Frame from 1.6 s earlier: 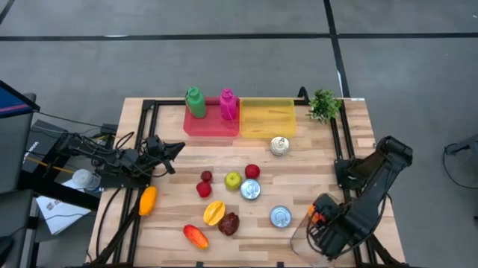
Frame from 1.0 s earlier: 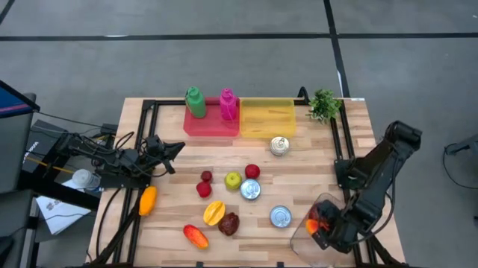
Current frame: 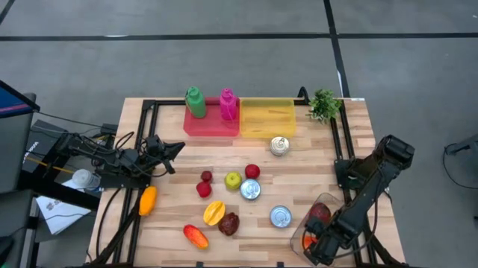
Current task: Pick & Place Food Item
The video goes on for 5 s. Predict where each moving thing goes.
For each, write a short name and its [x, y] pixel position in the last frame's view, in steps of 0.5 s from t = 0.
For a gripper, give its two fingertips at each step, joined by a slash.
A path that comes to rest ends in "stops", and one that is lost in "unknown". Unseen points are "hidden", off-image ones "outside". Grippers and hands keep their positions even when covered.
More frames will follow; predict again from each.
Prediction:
robot's right gripper: [317, 253]/[326, 245] [317, 256]/[327, 246] [319, 259]/[328, 248] [319, 259]/[327, 248] [318, 259]/[326, 248] [315, 260]/[325, 246] [314, 249]/[323, 236] [280, 189]/[286, 176] [257, 174]/[259, 159] [250, 176]/[251, 161] [250, 175]/[251, 163]

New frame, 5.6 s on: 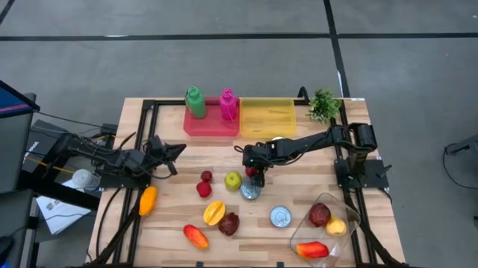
bright red apple: [252, 171] [248, 156] [273, 147] [329, 141] [314, 173] [323, 210] [325, 226] [316, 227] [311, 230] stops
robot's left gripper: [186, 144]/[186, 145] [180, 135]/[180, 135] [178, 131]/[178, 131] stops
robot's right gripper: [250, 175]/[252, 164] [245, 162]/[247, 150] [278, 151]/[271, 139] [353, 138]/[333, 121] [326, 161]/[309, 151] [320, 219]/[323, 210] [323, 228]/[330, 216] [311, 234]/[317, 222] [307, 236]/[312, 224] [308, 233]/[313, 221] [309, 237]/[315, 223]

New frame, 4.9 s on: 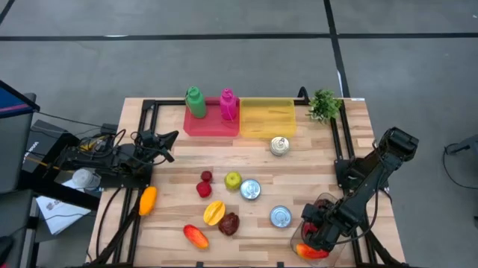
green apple: [233, 180] [233, 180] [233, 180] [233, 180] [233, 180] [233, 180] [233, 180] [232, 177] [251, 160] [339, 144] [384, 137]
robot's right gripper: [307, 235]/[314, 221] [313, 226]/[318, 211] [275, 164]/[279, 147] [239, 175]/[237, 158] [227, 186]/[224, 169] [231, 187]/[228, 171] [232, 189]/[229, 173] [232, 188]/[230, 174] [242, 167]/[236, 152] [347, 149]/[325, 127] [409, 145]/[385, 119]

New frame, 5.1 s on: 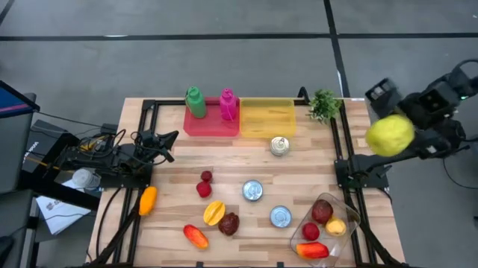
green apple: [390, 136] [341, 180] [327, 213] [329, 228] [328, 233] stops
yellow pear: [336, 226] [336, 226] hidden hidden [337, 215] stops
robot's right gripper: [402, 147]/[378, 122] [332, 181]/[316, 168] [320, 231]/[326, 218] [319, 240]/[328, 229] [324, 241]/[334, 229] [323, 240]/[333, 227] [322, 244]/[334, 229] [300, 222]/[308, 206] [258, 216]/[259, 193] [233, 231]/[230, 208] [227, 234]/[226, 213]

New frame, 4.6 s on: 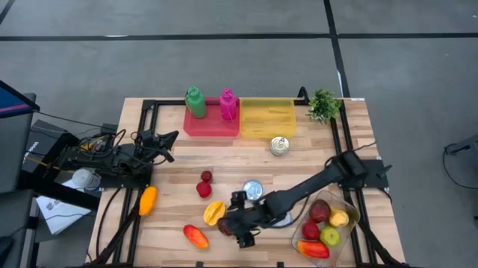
dark red apple: [229, 223] [229, 223] [229, 223] [241, 226] [253, 228] [261, 229] [253, 222] [274, 216] [299, 213] [313, 212] [328, 212]
robot's right gripper: [231, 232]/[228, 210] [227, 235]/[226, 214] [226, 237]/[226, 216] [224, 236]/[225, 216] [234, 236]/[229, 211] [283, 243]/[263, 206] [278, 240]/[259, 203] [264, 226]/[265, 203] [307, 219]/[320, 204] [330, 224]/[343, 210] [340, 222]/[351, 206]

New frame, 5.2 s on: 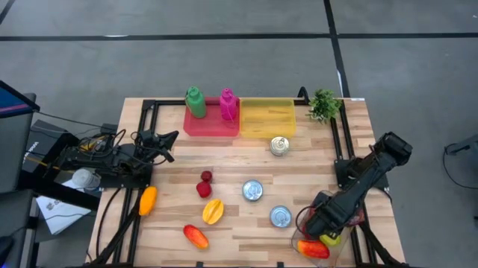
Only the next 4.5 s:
robot's right gripper: [341, 222]/[350, 206] [336, 222]/[345, 206] [329, 218]/[339, 203] [329, 221]/[339, 203] [328, 220]/[337, 200] [307, 213]/[318, 194] [240, 191]/[248, 171] [206, 174]/[212, 155] [198, 175]/[203, 158] [205, 180]/[210, 164]

